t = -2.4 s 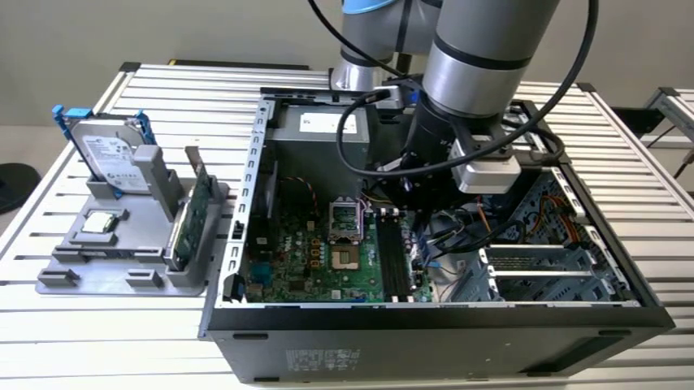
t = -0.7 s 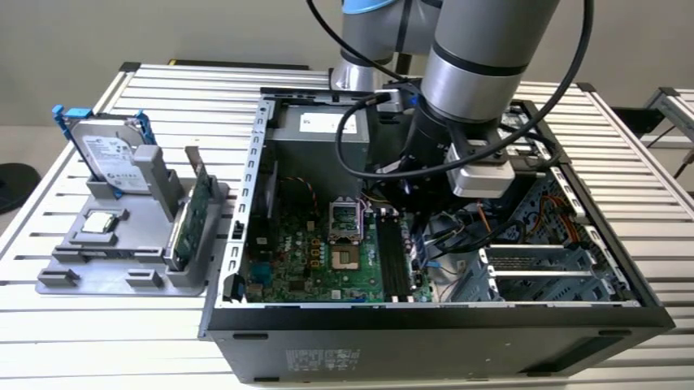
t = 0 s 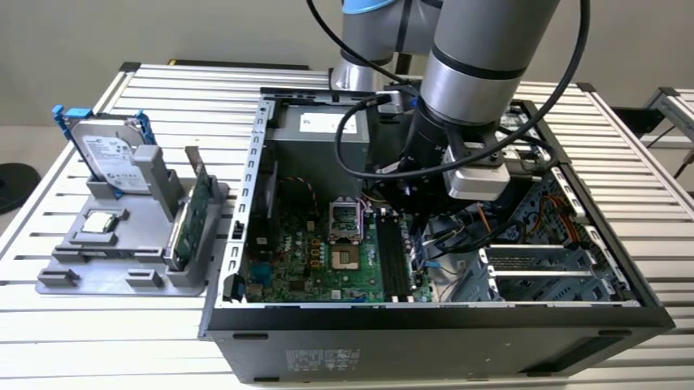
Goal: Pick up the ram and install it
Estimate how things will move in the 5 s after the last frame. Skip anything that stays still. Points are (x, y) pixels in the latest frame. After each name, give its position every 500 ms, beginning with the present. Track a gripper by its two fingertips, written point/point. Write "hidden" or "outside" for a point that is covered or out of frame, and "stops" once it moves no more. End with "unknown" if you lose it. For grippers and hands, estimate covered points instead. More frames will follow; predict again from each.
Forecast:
blue RAM stick: (413, 226) (413, 227) (413, 228) (412, 229) (411, 230) (410, 232) (409, 236) (408, 239) (407, 242) stops
gripper: (414, 229)/(414, 229) (414, 229)/(414, 229) (414, 230)/(414, 230) (413, 231)/(413, 231) (413, 231)/(413, 231) (413, 233)/(413, 233) (411, 237)/(411, 237) (410, 240)/(410, 240) (409, 243)/(409, 243) (407, 247)/(407, 247) (406, 249)/(406, 249)

